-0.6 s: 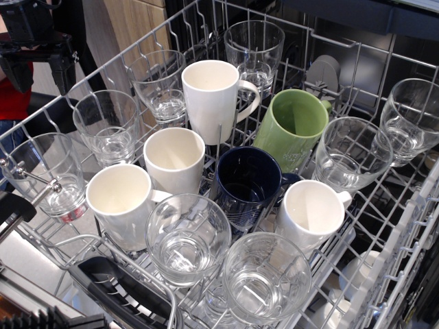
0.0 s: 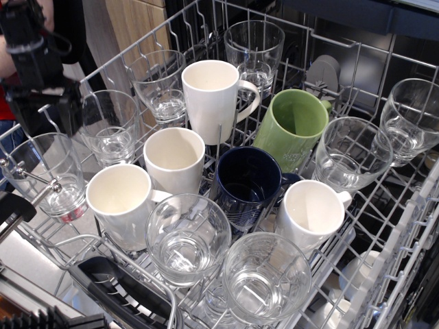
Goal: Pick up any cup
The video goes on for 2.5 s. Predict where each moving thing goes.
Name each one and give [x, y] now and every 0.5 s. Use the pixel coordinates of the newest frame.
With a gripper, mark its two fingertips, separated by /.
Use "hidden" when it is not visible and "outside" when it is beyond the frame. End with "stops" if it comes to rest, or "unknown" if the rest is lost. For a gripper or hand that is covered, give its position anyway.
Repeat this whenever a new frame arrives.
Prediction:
black robot gripper: [33, 135]/[71, 136] [35, 141]/[75, 145] [56, 148]/[96, 152] [56, 158]/[90, 165] [60, 167]/[85, 175] [70, 174]/[82, 178]

